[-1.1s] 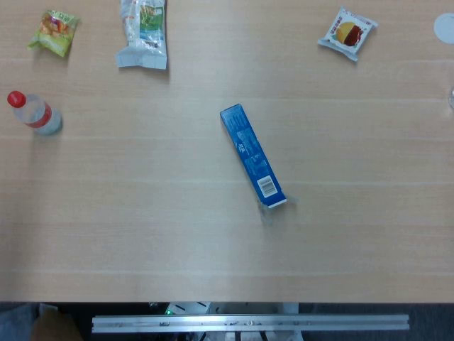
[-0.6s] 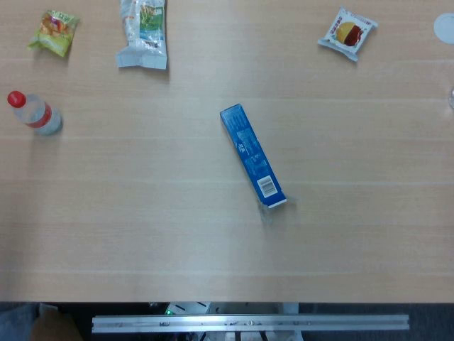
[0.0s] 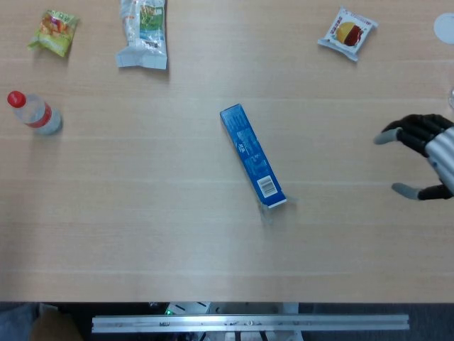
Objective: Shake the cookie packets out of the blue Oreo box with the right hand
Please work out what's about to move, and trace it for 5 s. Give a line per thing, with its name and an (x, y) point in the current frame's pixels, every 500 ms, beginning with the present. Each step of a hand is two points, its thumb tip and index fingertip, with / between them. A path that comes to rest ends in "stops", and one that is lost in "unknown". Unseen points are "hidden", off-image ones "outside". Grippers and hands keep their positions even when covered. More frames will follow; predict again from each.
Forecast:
blue Oreo box: (253, 156) (253, 156) (253, 156) (253, 156) (253, 156) (265, 157) (293, 161) (309, 168) (309, 168) (309, 168) (310, 157)
five-fingered robot hand: (394, 186)/(376, 141) (313, 165)/(278, 135) (262, 166)/(229, 142) (230, 174)/(201, 153) (218, 174)/(192, 152) (238, 172)/(214, 149) (288, 169)/(264, 143) (332, 182)/(307, 145) (348, 182)/(323, 133) (350, 169)/(336, 141) (353, 155)/(340, 127)

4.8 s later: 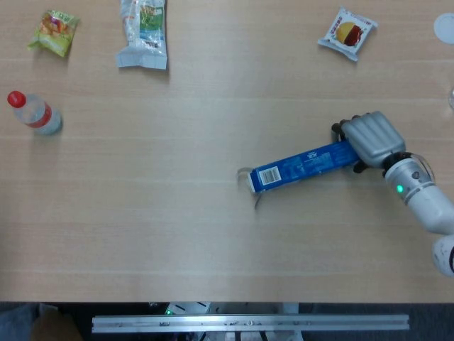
blue Oreo box: (306, 166) (314, 145) (310, 141) (335, 143) (342, 134) (352, 126) (346, 108) (322, 95) (262, 127) (256, 148) (271, 152)
blue Oreo cookie packet: hidden hidden hidden hidden hidden hidden (314, 128) (312, 101) (313, 97) stops
five-fingered robot hand: (348, 166)/(335, 139) (360, 139)/(348, 109) (356, 134)/(344, 104) (379, 132)/(365, 105) (386, 125)/(372, 98) (386, 123)/(371, 95) (373, 114)/(358, 81) (352, 109)/(336, 73) (285, 144)/(267, 111) (275, 165)/(257, 136) (302, 174)/(263, 141)

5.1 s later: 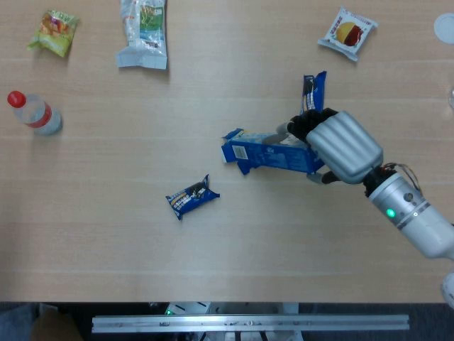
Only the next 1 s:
blue Oreo box: (275, 152) (317, 143) (317, 143)
five-fingered robot hand: (309, 175)/(265, 141) (341, 170)/(306, 98) (438, 163)/(441, 80)

